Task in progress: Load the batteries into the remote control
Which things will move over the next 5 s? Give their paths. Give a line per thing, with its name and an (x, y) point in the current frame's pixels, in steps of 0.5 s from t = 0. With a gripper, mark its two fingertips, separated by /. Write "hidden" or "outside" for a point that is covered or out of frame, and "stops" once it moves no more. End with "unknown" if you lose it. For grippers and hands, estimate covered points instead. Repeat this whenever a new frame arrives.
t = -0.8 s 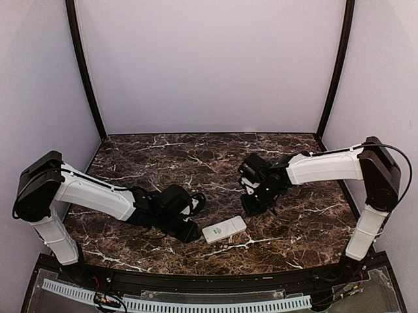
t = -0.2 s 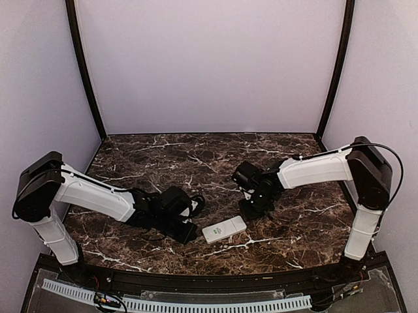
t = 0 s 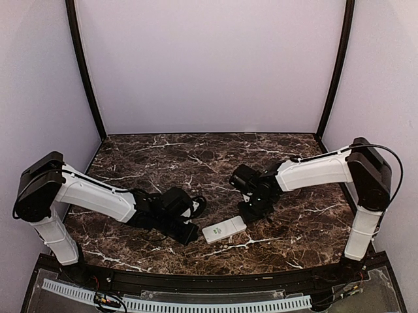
robot's left gripper: (197, 239)/(197, 239) (202, 240)/(202, 240) (202, 240)/(202, 240) (202, 240)/(202, 240) (202, 240)/(202, 240) (202, 240)/(202, 240) (202, 240)/(202, 240) (201, 241)/(201, 241) (200, 239)/(201, 240) (165, 191)/(187, 199) (152, 183)/(175, 189)
robot's right gripper: (249, 219)/(249, 219) (244, 224)/(244, 224) (261, 220)/(261, 220) (240, 203)/(240, 203) (237, 222)/(238, 222) (252, 212)/(252, 212) (258, 217)/(258, 217) (243, 225)/(243, 225) (240, 217)/(246, 213) (212, 230)/(212, 210) (209, 246)/(205, 229)

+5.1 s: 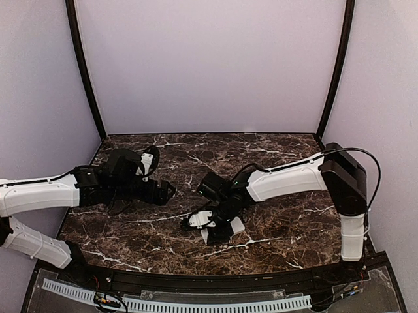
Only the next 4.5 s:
white remote control: (223, 231) (224, 230) (210, 165) (207, 163) (206, 172) (206, 181) (207, 205) (208, 216) stops
robot's left gripper: (152, 184)/(175, 190) (155, 183)/(176, 191) (184, 168)/(194, 187) (196, 159)/(205, 185) (211, 164)/(213, 183) (208, 170)/(213, 183) (201, 212)/(210, 223) (202, 208)/(218, 226) (141, 147)/(164, 148) (99, 179)/(122, 173)
robot's right gripper: (209, 245)/(205, 229) (207, 238)/(206, 224) (210, 143)/(214, 130) (208, 153)/(210, 142) (208, 161)/(208, 149) (212, 156)/(217, 143) (246, 153)/(264, 148) (254, 156)/(273, 151) (304, 157)/(320, 163) (316, 166)/(328, 173)

